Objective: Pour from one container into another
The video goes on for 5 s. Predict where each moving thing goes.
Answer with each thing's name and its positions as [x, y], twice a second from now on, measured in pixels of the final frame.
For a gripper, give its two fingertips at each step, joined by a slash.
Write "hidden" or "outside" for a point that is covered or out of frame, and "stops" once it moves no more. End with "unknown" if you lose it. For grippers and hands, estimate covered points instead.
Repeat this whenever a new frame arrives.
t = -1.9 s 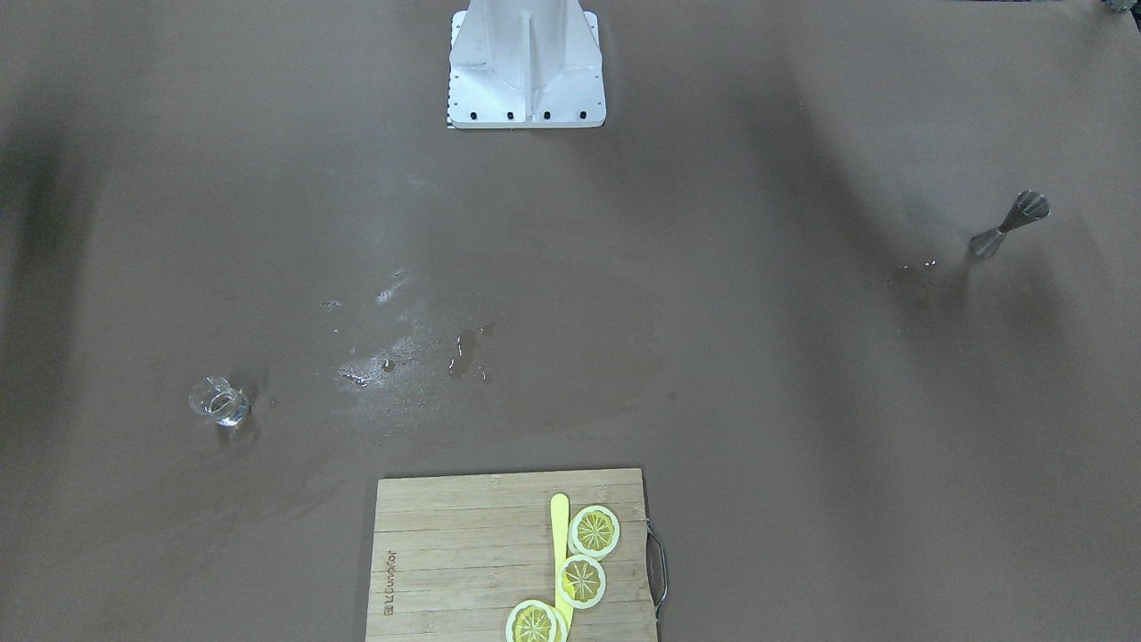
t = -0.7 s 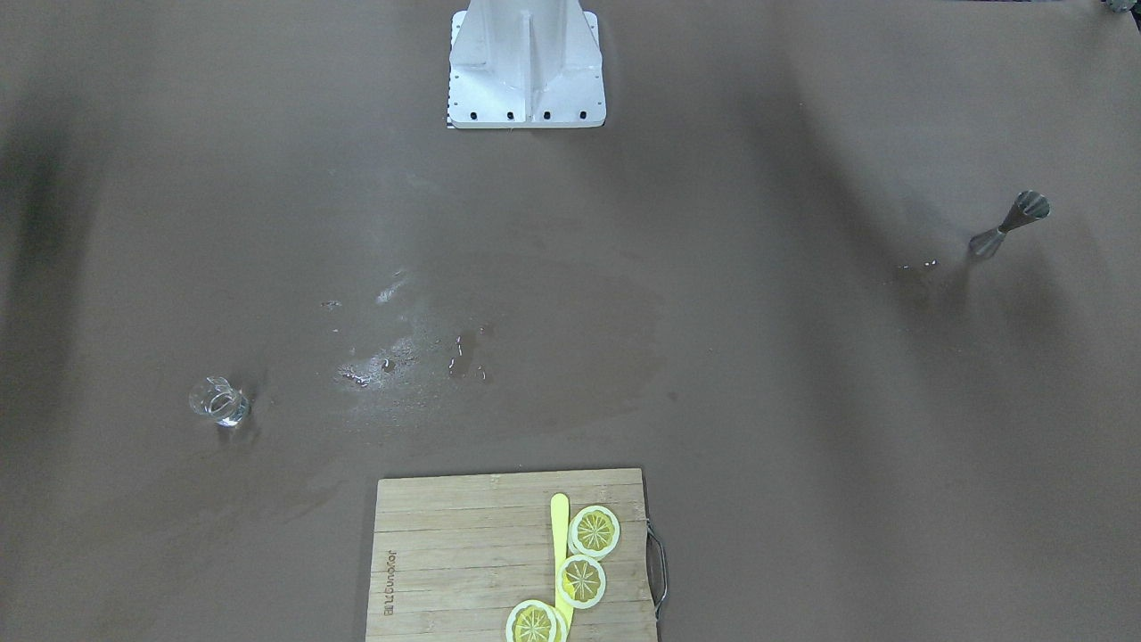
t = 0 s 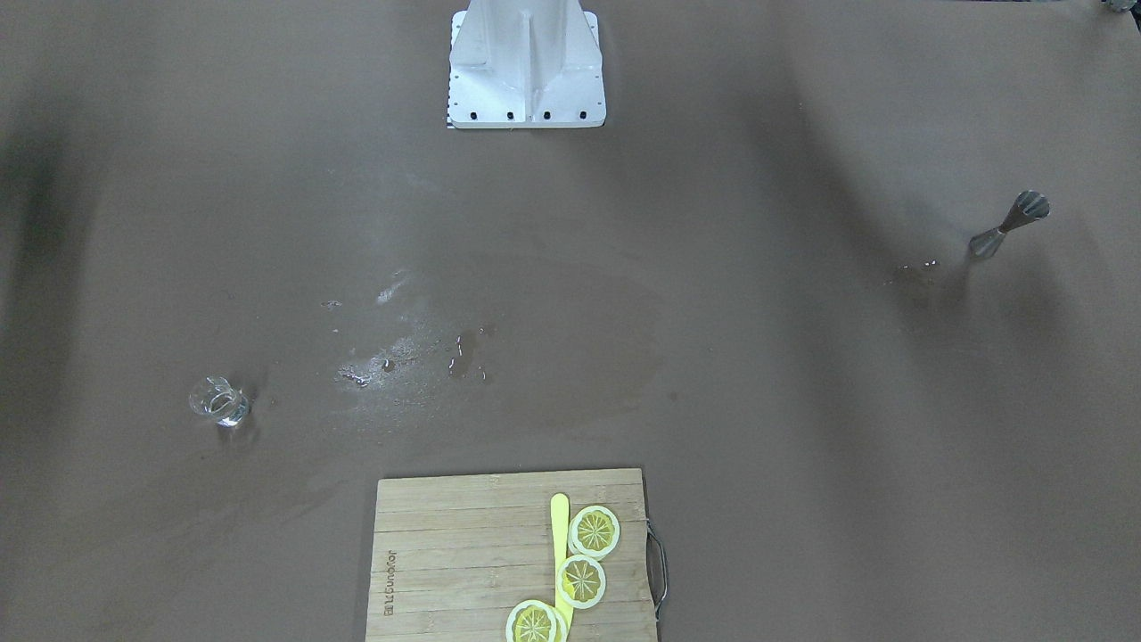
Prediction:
robot's right gripper: outside outside outside outside outside outside outside outside [9, 334]/outside [35, 330]/outside [36, 318]/outside

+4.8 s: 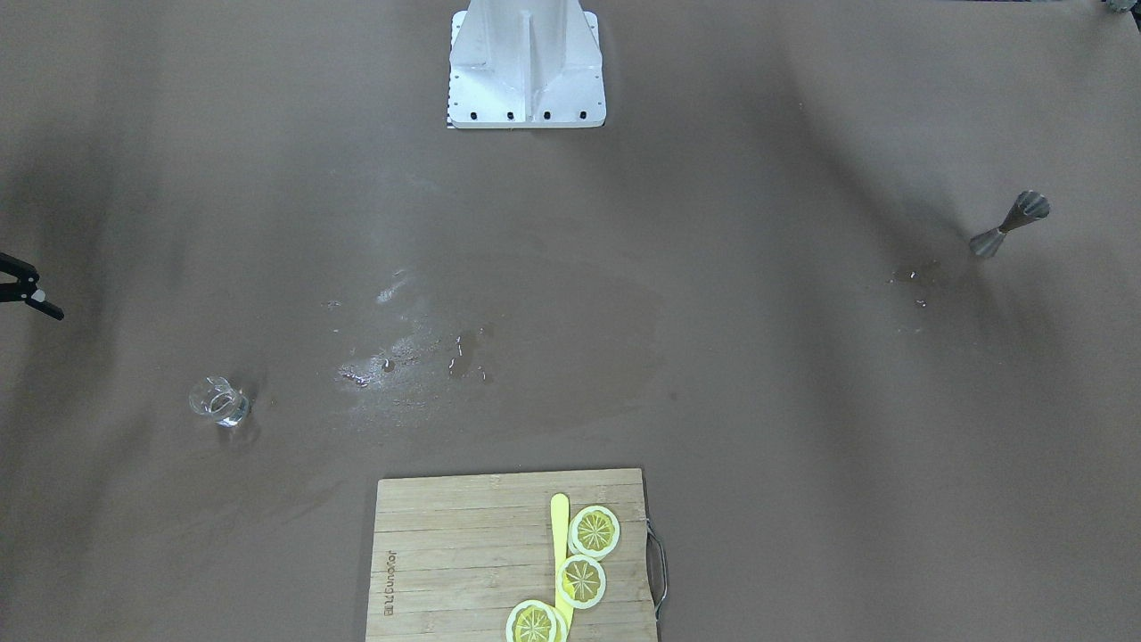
robot's left gripper: outside outside outside outside outside outside/[1114, 174] [1122, 206]/[1066, 188] [1092, 211]/[1037, 190] [1084, 203]/[1031, 180] [1082, 214]/[1027, 194] [1075, 220]/[1018, 202]
robot's right gripper: [32, 320]/outside [58, 326]/outside [98, 367]/[43, 435] [140, 371]/[95, 439] [172, 362]/[135, 429] [185, 376]/[149, 442] [211, 372]/[178, 437] [215, 376]/[182, 440] [216, 380]/[183, 441] [219, 384]/[189, 440] [225, 390]/[198, 441]

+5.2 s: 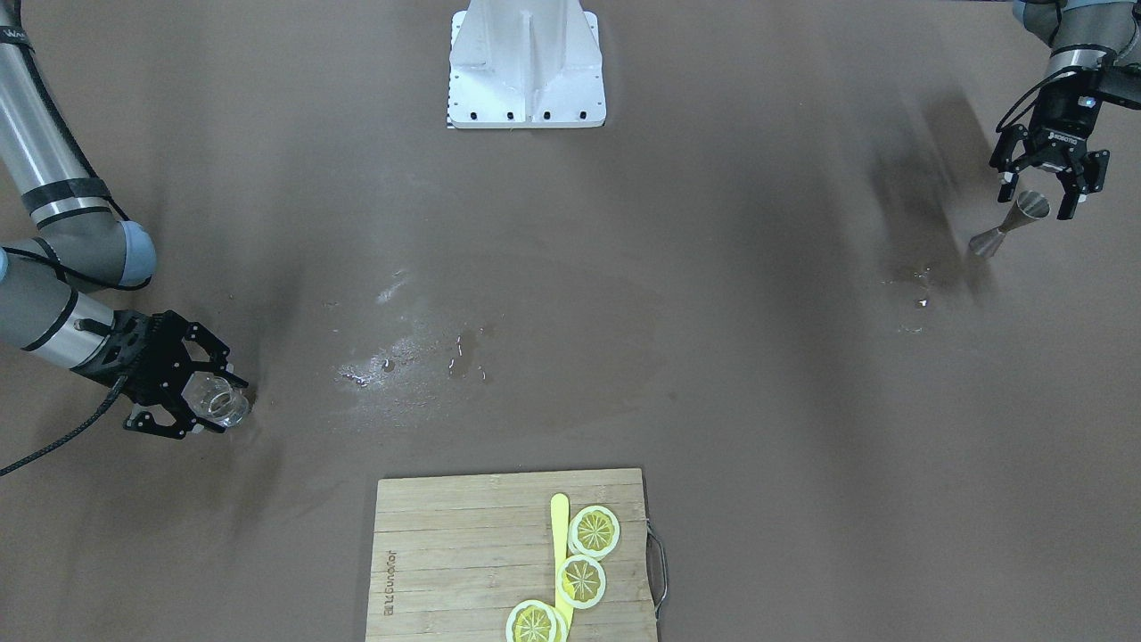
small clear glass cup: [219, 401] [219, 401] [219, 401] [209, 405] [189, 411] [170, 417] [156, 423] [152, 424] [153, 424] [154, 418] [156, 405]
steel double-cone jigger: [1009, 225] [1009, 225] [1009, 225] [1009, 225] [1009, 225] [1009, 225] [1009, 225] [1006, 224] [1001, 223] [963, 223] [886, 223]
robot's left gripper: [1064, 223]/[1008, 206] [1035, 227]/[978, 214] [1026, 228]/[969, 216] [1018, 232]/[962, 226] [1011, 235]/[958, 230] [1012, 235]/[961, 230] [1033, 237]/[984, 236] [1030, 240]/[993, 240] [1009, 244]/[997, 244] [972, 234]/[960, 234] [904, 213]/[890, 213]
robot's right gripper: [226, 394]/[202, 438] [225, 395]/[201, 438] [222, 396]/[199, 438] [219, 401]/[201, 435] [197, 410]/[176, 445] [168, 416]/[145, 453] [160, 422]/[136, 461] [159, 421]/[135, 460] [159, 421]/[135, 461] [152, 423]/[127, 463] [135, 424]/[109, 464]

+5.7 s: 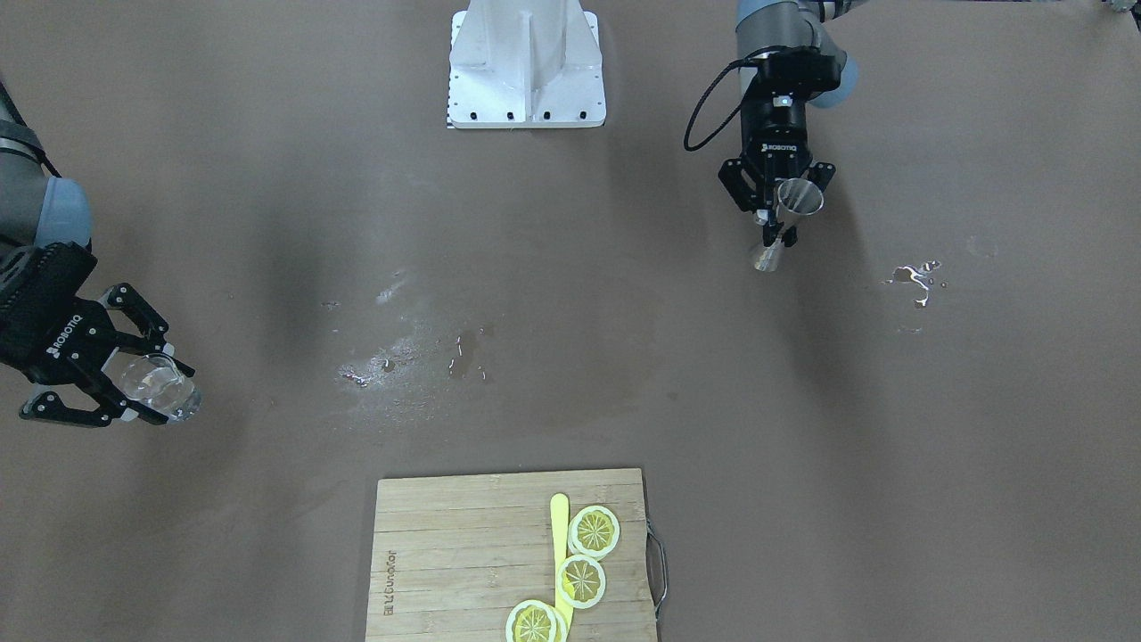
small clear glass cup: [159, 387] [206, 352] [254, 317] [295, 298] [332, 295] [373, 300] [411, 312] [446, 329] [462, 337] [463, 336] [452, 327]
steel double-cone jigger: [786, 223] [699, 280] [612, 337] [567, 362] [562, 360] [562, 359] [562, 359] [563, 360] [563, 360] [563, 360] [549, 359]
robot's left gripper: [802, 243]/[785, 242] [705, 333]/[686, 332] [603, 390]/[583, 388] [572, 395]/[553, 393] [569, 394]/[549, 391] [567, 392]/[548, 389] [569, 392]/[549, 389] [571, 392]/[551, 389] [571, 393]/[551, 390] [570, 392]/[551, 389] [548, 388]/[528, 385]
robot's right gripper: [166, 384]/[140, 427] [198, 343]/[172, 386] [257, 306]/[238, 347] [288, 290]/[279, 329] [327, 288]/[322, 329] [370, 299]/[365, 345] [402, 303]/[397, 351] [441, 325]/[438, 375] [456, 334]/[453, 384] [456, 330]/[453, 380] [456, 319]/[453, 369]

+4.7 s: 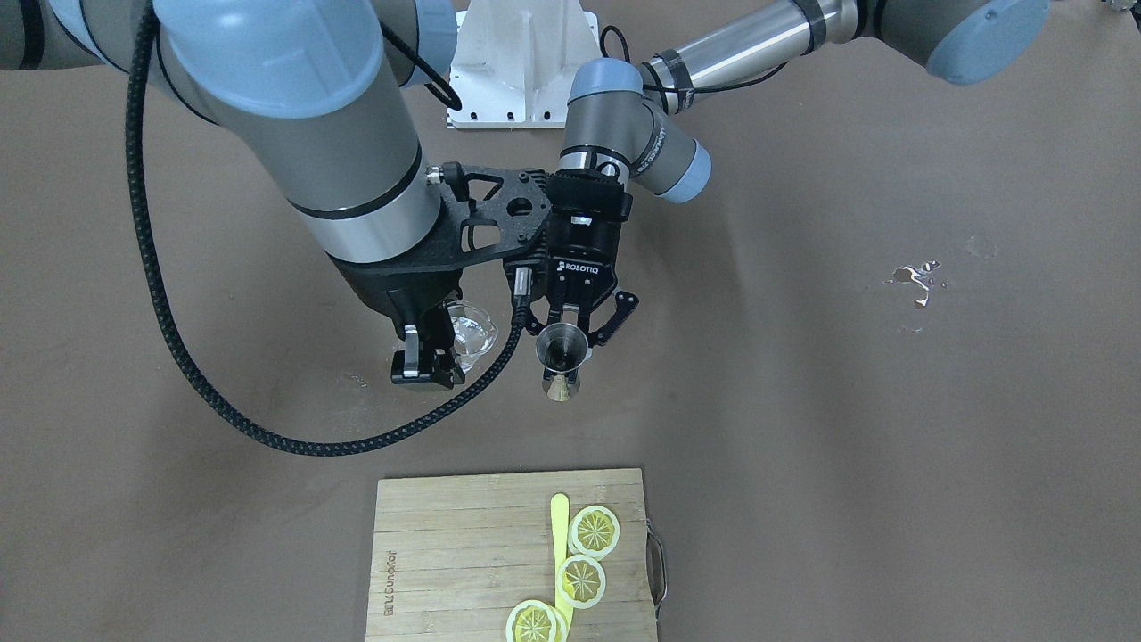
small clear glass cup: [463, 335] [446, 322] [428, 308] [411, 295] [400, 305] [391, 316] [393, 322] [396, 327] [401, 334] stops
steel double-cone jigger: [563, 360] [540, 358] [516, 357] [493, 355] [482, 346] [472, 337] stops
robot's left gripper: [570, 392]/[550, 389] [527, 387]/[507, 384] [500, 388]/[480, 384] [498, 388]/[478, 384] [484, 376]/[464, 371] [477, 369]/[458, 364] stops
robot's right gripper: [454, 329]/[451, 379] [457, 305]/[455, 353] [437, 289]/[434, 336] [399, 283]/[394, 328] [396, 288]/[391, 334] [387, 311]/[380, 360] [398, 328]/[392, 378] [385, 324]/[379, 375] [388, 316]/[381, 366] [395, 325]/[389, 375] [388, 328]/[382, 379]

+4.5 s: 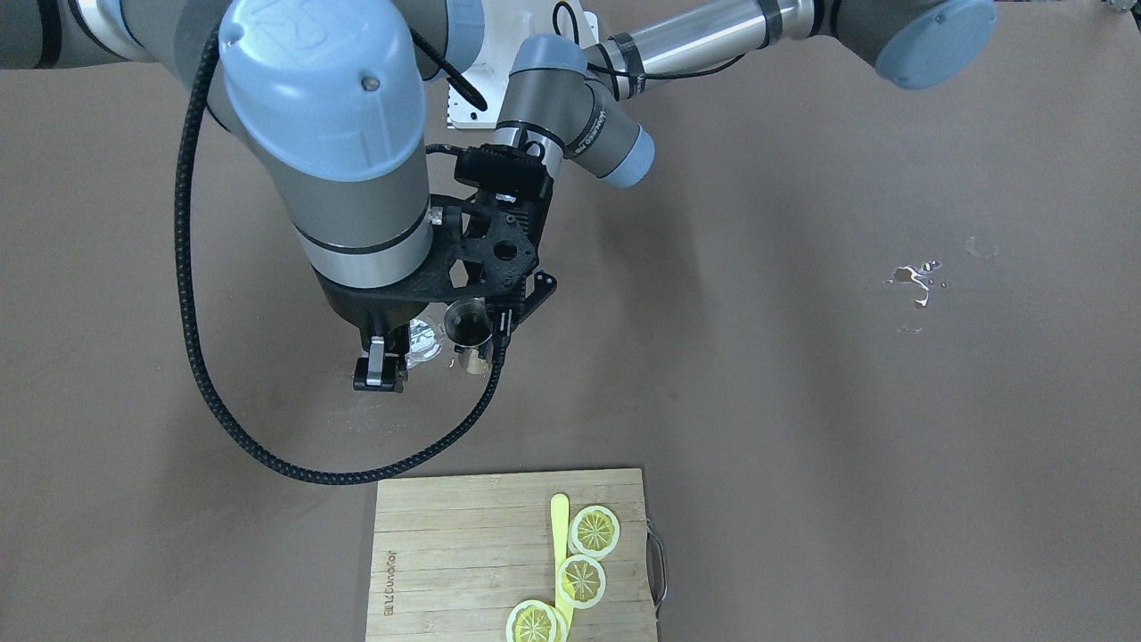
small clear glass cup: [408, 341] [406, 336] [404, 332] [408, 329] [418, 328] [420, 330] [419, 333] [416, 336] [395, 337] [331, 329] [281, 313]
steel double-cone jigger: [472, 335] [472, 335] [472, 335] [472, 335] [472, 335] [472, 335] [472, 335] [472, 335] [488, 343] [558, 373] [707, 406]
robot's left gripper: [475, 365]/[456, 360] [475, 365]/[456, 360] [475, 366]/[456, 361] [476, 368]/[457, 364] [476, 369]/[457, 364] [476, 368]/[457, 364] [475, 368]/[456, 363] [475, 368]/[457, 363] [483, 371]/[464, 366] [572, 417]/[552, 414] [758, 479]/[737, 478]
robot's right gripper: [395, 325]/[389, 376] [387, 327]/[381, 378] [393, 312]/[387, 363] [401, 299]/[396, 348] [410, 304]/[405, 353] [407, 308]/[405, 358] [405, 307]/[405, 357] [400, 311]/[402, 363] [373, 322]/[373, 376] [307, 318]/[305, 372] [251, 299]/[245, 346]

